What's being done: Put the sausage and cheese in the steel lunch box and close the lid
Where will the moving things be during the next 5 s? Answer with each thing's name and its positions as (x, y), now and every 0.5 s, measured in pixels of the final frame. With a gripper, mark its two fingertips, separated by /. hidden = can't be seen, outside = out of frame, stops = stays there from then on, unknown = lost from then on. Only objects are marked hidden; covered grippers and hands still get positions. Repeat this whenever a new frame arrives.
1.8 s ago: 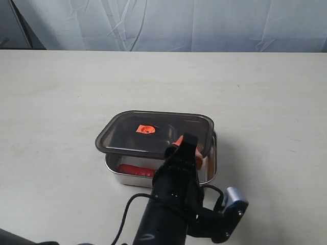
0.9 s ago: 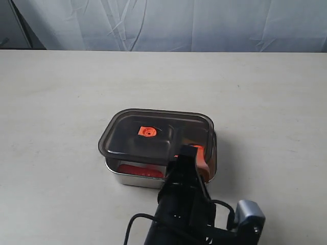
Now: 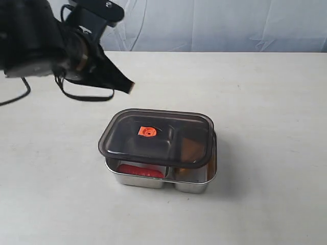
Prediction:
dark translucent lid with orange valve: (158, 137) (158, 137) (158, 137) (158, 137) (158, 137) (158, 137) (158, 138) (160, 139) (161, 141) (162, 145) (162, 146)
robot's left gripper: (100, 72)/(100, 72) (78, 84)/(78, 84) (98, 99)/(98, 99) (107, 113)/(107, 113) (110, 113)/(110, 113) (114, 121)/(114, 121) (114, 123)/(114, 123) (114, 125)/(114, 125) (113, 123)/(113, 123) (113, 129)/(113, 129) (112, 130)/(112, 130)

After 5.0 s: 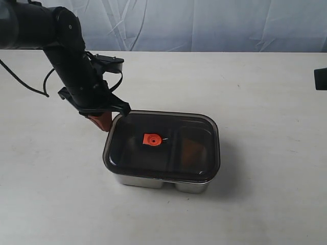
robot's left gripper: (112, 130)/(112, 130) (105, 126)/(106, 126) (109, 92)/(109, 92) (108, 94)/(108, 94) (119, 109)/(120, 109) (115, 135)/(115, 135) (121, 139)/(121, 139) (120, 148)/(120, 148) (126, 138)/(127, 138) (122, 101)/(123, 101) (119, 112)/(119, 112)
robot's right gripper: outside outside (316, 84)/(316, 84) (235, 100)/(235, 100) (205, 132)/(205, 132) (200, 124)/(200, 124) (196, 119)/(196, 119) (194, 131)/(194, 131) (194, 134)/(194, 134) (194, 133)/(194, 133) (194, 130)/(194, 130)

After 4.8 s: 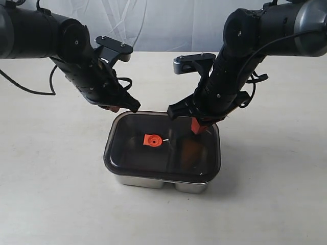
robot's left gripper: (119, 110)/(119, 110) (124, 116)/(124, 116) (125, 118)/(125, 118) (120, 106)/(120, 106) (118, 116)/(118, 116) (123, 134)/(124, 135) (124, 139)/(124, 139) (123, 141)/(123, 141) (124, 126)/(124, 126) (48, 47)/(48, 47) outside
robot's right gripper: (194, 130)/(194, 130) (194, 130)/(194, 130) (195, 123)/(195, 123) (197, 120)/(197, 120) (201, 126)/(201, 126) (202, 126)/(202, 126) (203, 137)/(203, 137) (203, 139)/(203, 139) (202, 137)/(202, 137) (243, 101)/(243, 101) (286, 113)/(286, 113)

